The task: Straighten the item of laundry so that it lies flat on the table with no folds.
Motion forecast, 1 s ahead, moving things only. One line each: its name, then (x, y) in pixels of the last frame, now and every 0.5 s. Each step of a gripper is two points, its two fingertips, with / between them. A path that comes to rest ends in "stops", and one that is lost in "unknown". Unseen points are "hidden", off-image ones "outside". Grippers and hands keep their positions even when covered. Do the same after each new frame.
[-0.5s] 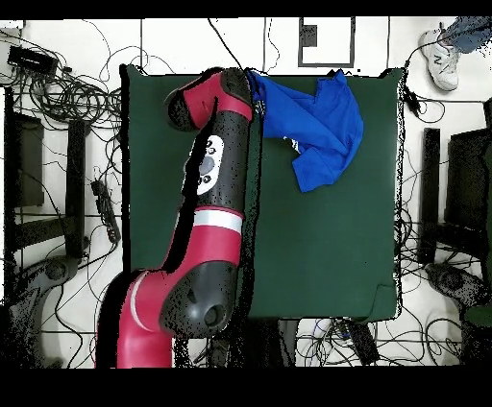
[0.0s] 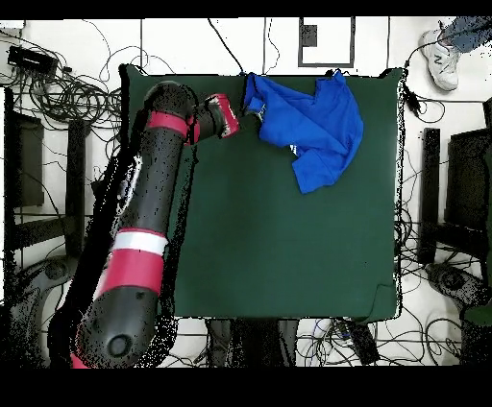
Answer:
blue T-shirt: (311, 127) (303, 133) (301, 135)
gripper: (252, 109)/(252, 109) (248, 133)/(248, 133) (259, 154)/(259, 154)

